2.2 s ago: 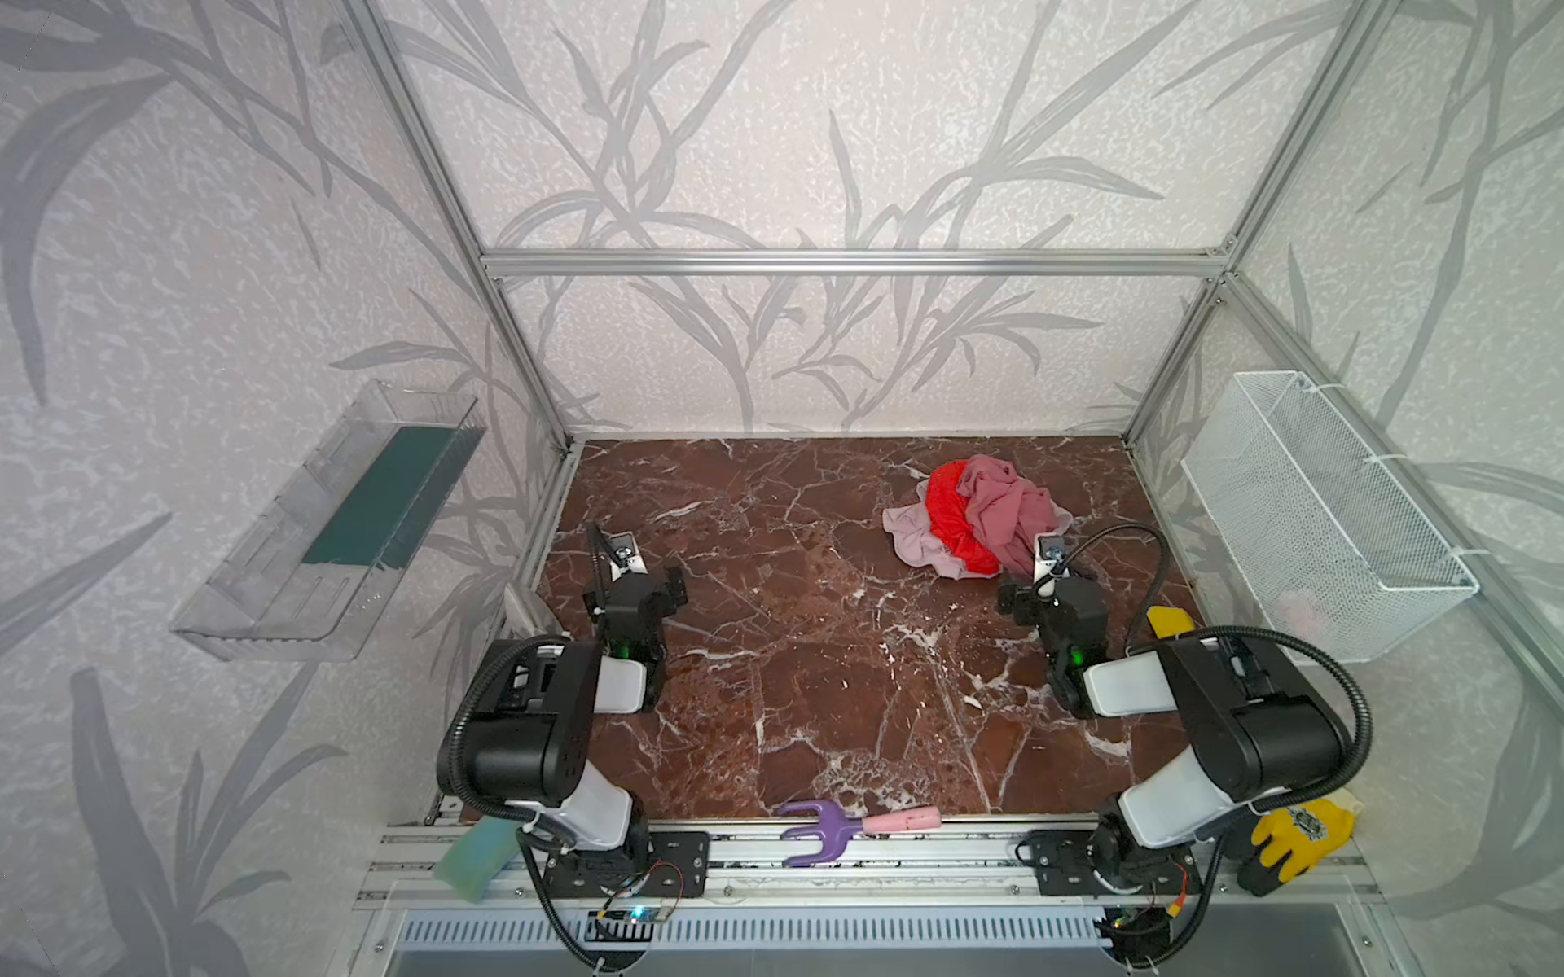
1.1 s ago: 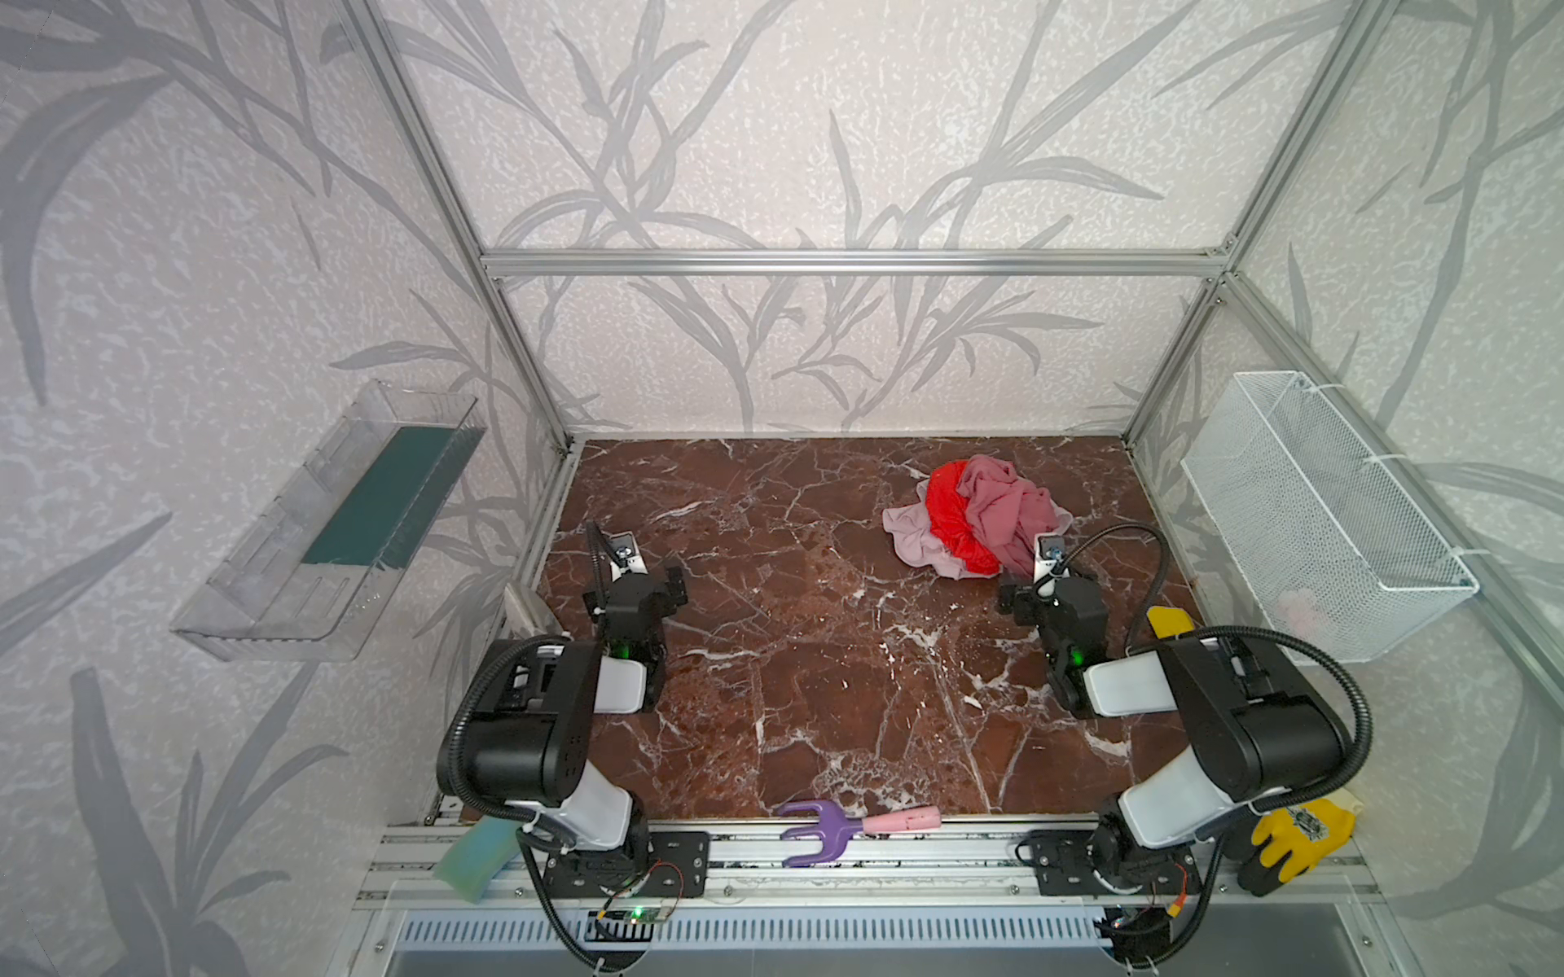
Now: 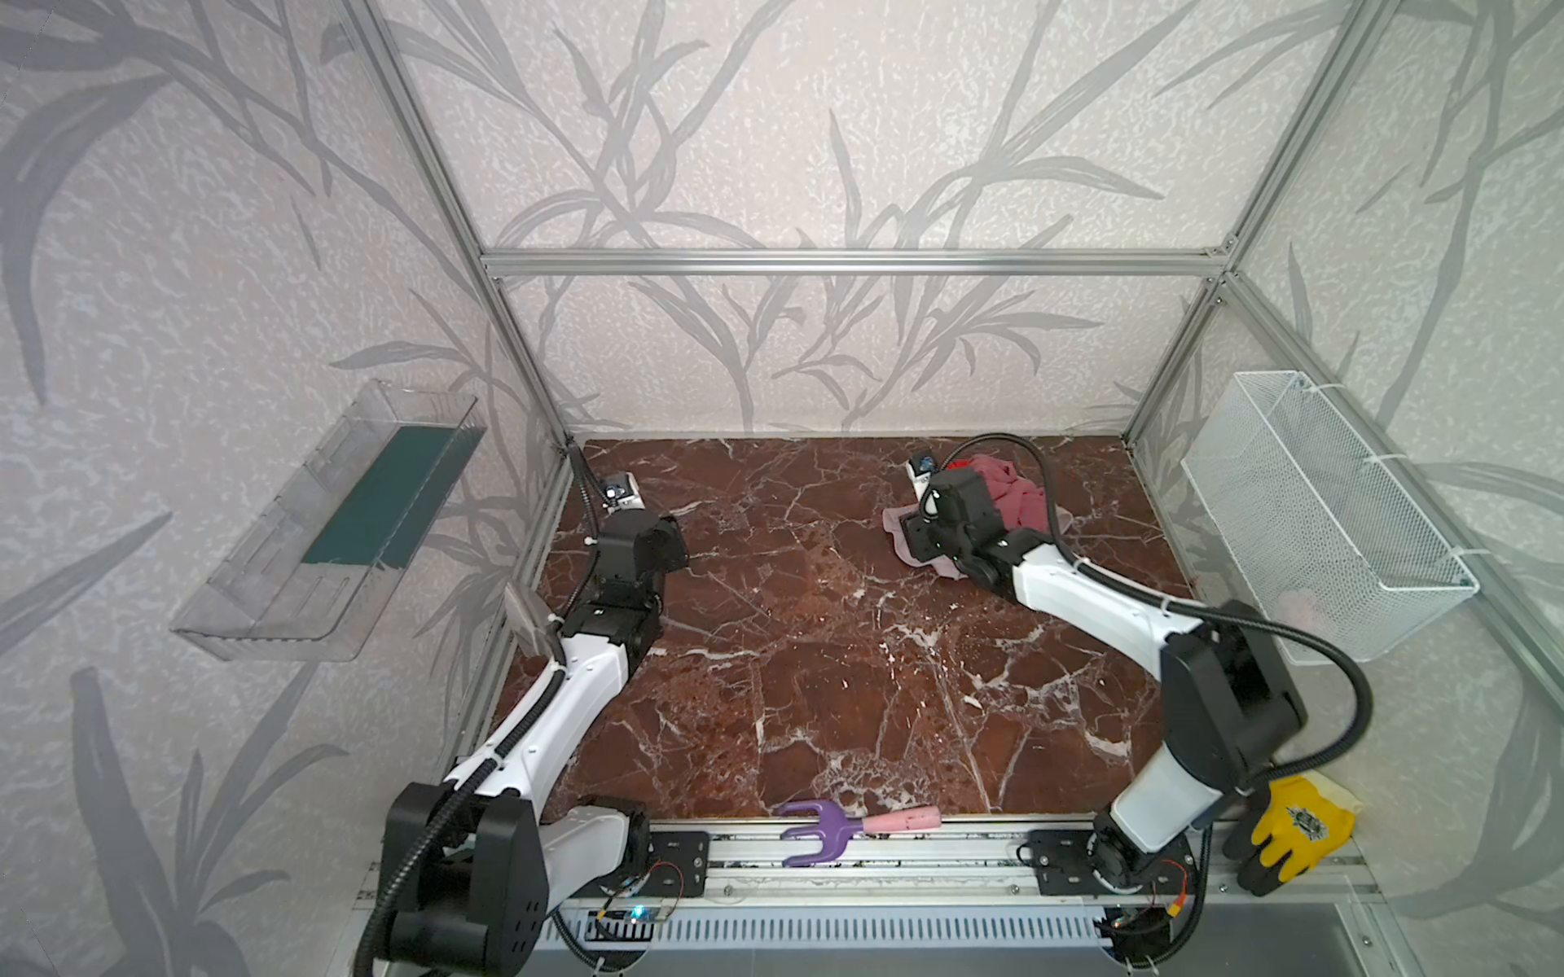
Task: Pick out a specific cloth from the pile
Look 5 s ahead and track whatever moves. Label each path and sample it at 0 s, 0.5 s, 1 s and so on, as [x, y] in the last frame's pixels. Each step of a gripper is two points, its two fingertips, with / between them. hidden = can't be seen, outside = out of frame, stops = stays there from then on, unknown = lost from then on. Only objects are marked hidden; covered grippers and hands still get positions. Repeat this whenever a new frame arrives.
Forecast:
light pink cloth: [934, 532] [934, 532] [934, 533] [944, 535] [951, 534] [951, 521] [928, 489] [889, 472] [819, 495] [769, 548] [759, 574]
red cloth: [965, 515] [965, 515] [966, 516] [975, 518] [992, 513] [1029, 488] [1038, 506] stops
dusty rose cloth: [1012, 510] [1012, 510] [1012, 512] [1020, 529] [1032, 545] [1054, 556] stops
left gripper: [626, 523]/[675, 518] [647, 545]/[689, 542] [652, 552]/[691, 549] [650, 548]/[689, 545] [651, 539]/[688, 537] [661, 519]/[694, 517] [665, 496]/[694, 496] [659, 492]/[687, 492] [640, 500]/[668, 497] [621, 520]/[649, 513] [624, 531]/[652, 526]
right gripper: [907, 535]/[934, 525] [887, 540]/[904, 532] [888, 535]/[898, 531] [902, 506]/[910, 504] [923, 465]/[931, 465] [967, 395]/[975, 395] [954, 320]/[958, 327] [897, 284]/[899, 292] [806, 307]/[808, 315] [713, 409]/[716, 416] [693, 515]/[699, 530]

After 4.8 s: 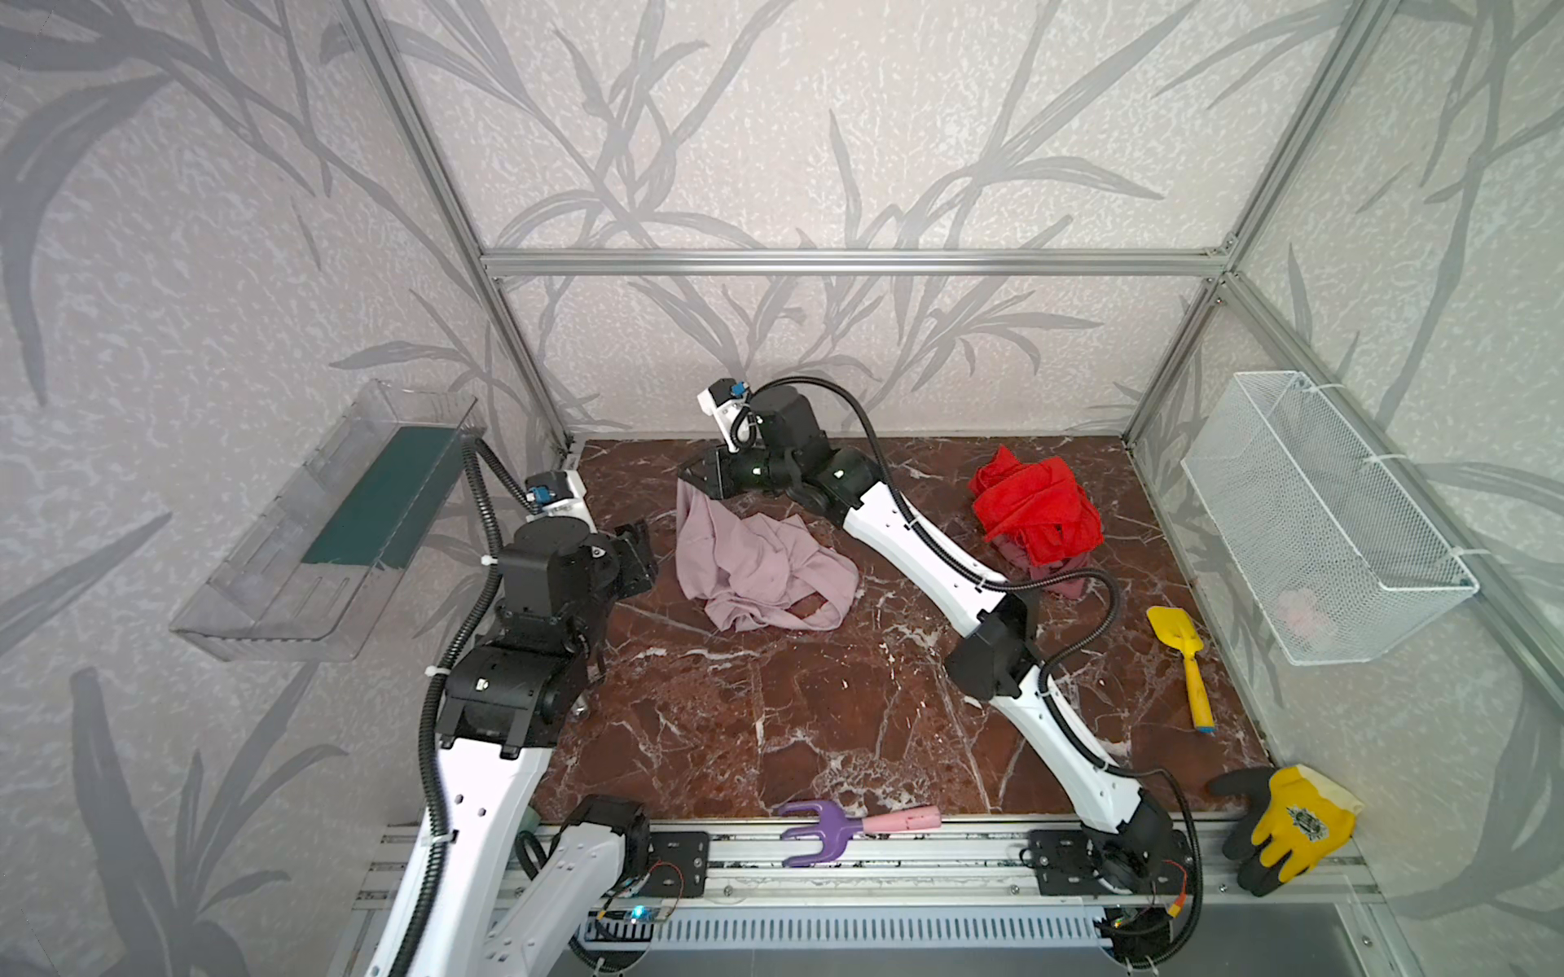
left gripper: [616, 530]/[643, 525] [633, 532]/[662, 528] [760, 564]/[777, 569] [812, 590]/[831, 590] [832, 614]/[854, 610] [837, 623]/[851, 620] [844, 606]/[855, 604] [806, 554]/[815, 555] [718, 527]/[726, 531] [714, 554]/[730, 553] [772, 608]/[797, 602]
right gripper: [679, 471]/[682, 479] [709, 564]/[719, 589] [863, 540]/[872, 567] [933, 562]/[946, 593] [960, 573]/[975, 605] stops

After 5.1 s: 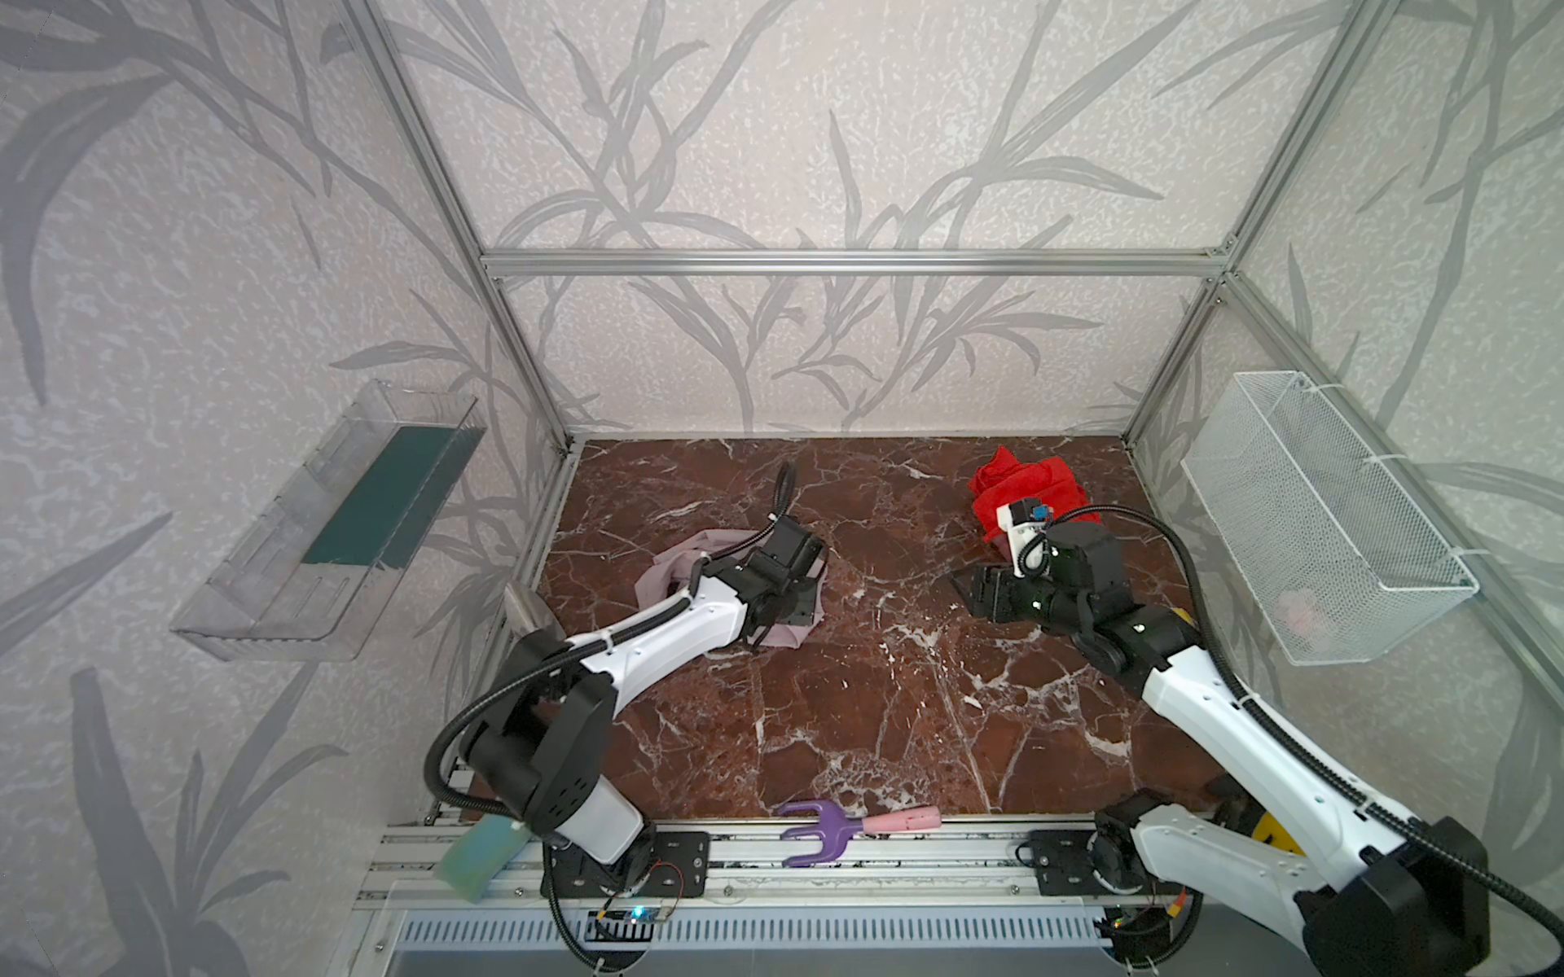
light pink cloth: [731, 584] [726, 584] [726, 584] [731, 586] [735, 563] [736, 574] [736, 576] [736, 576] [736, 576] [726, 574] [689, 542]
left gripper: [787, 620]/[814, 613] [802, 642]/[826, 635] [814, 637]/[824, 633] [816, 569]/[826, 567] [730, 528]/[740, 528] [702, 578]/[713, 573] [714, 588]/[734, 581] [748, 600]/[773, 593] [775, 611]/[802, 603] [750, 598]/[774, 589] [704, 559]/[731, 550]

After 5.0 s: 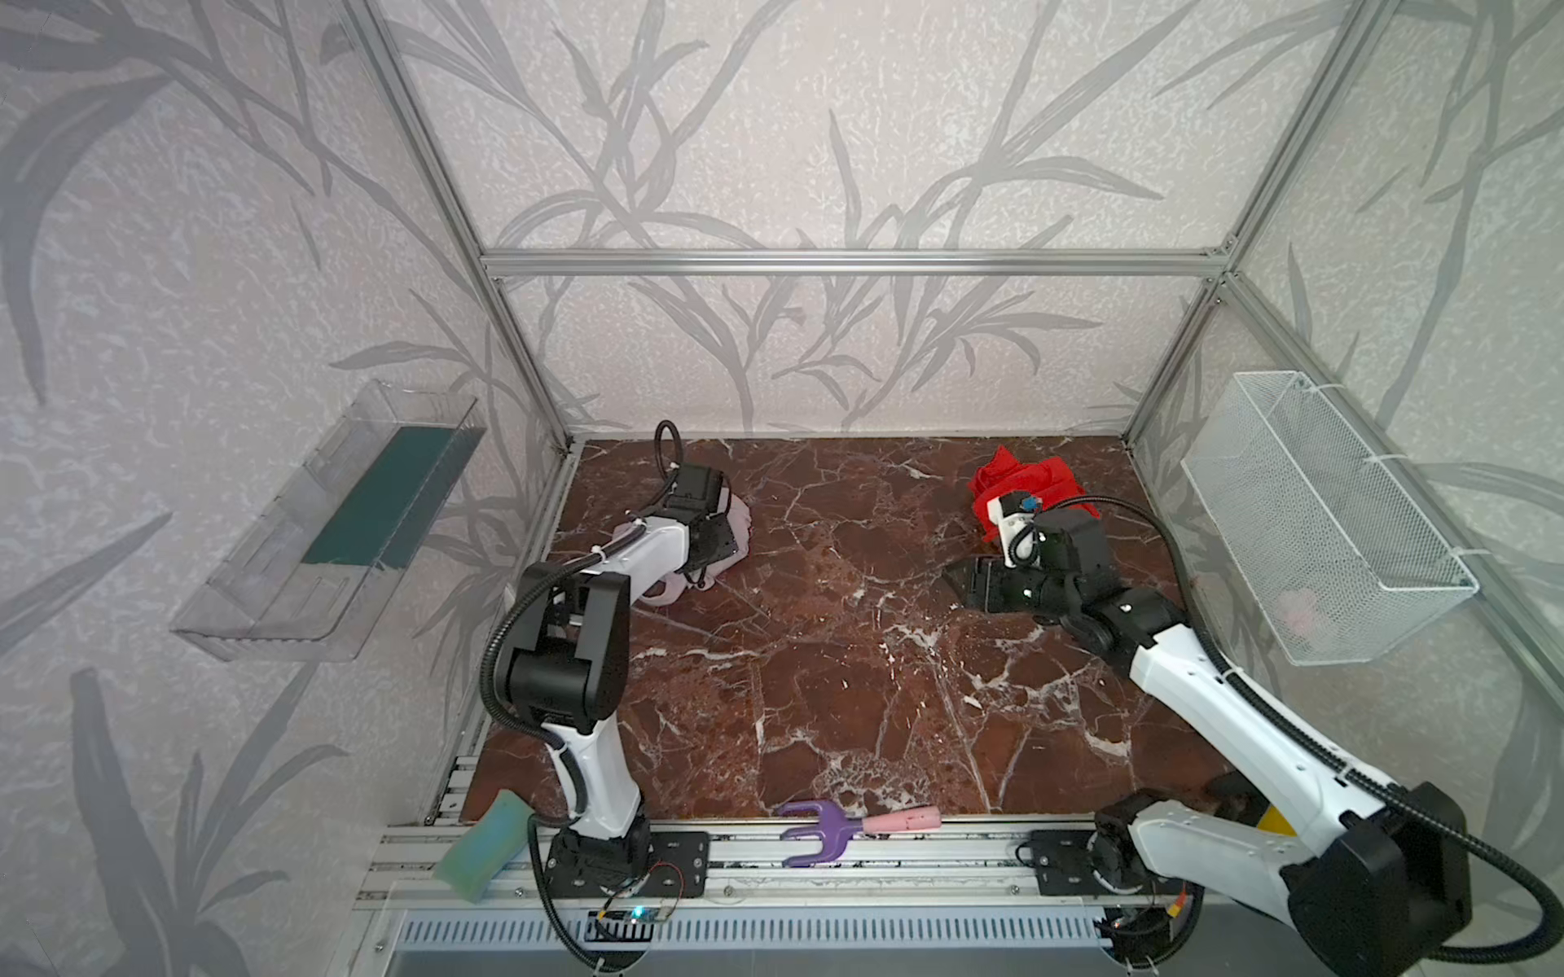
left gripper: [704, 559]/[731, 550] [682, 552]/[711, 542] [694, 545]/[722, 535] [682, 542]/[717, 534] [648, 551]/[695, 546] [627, 560]/[686, 555] [606, 574]/[682, 562] [606, 584]/[679, 574] [599, 589]/[682, 576] stops
right gripper: [943, 567]/[958, 598] [946, 567]/[960, 596] [967, 565]/[981, 594] [997, 563]/[1015, 588] [1015, 575]/[1045, 585] [1020, 582]/[1063, 581] [1002, 589]/[1066, 581] [1002, 586]/[1068, 581] [997, 596]/[1070, 586] stops

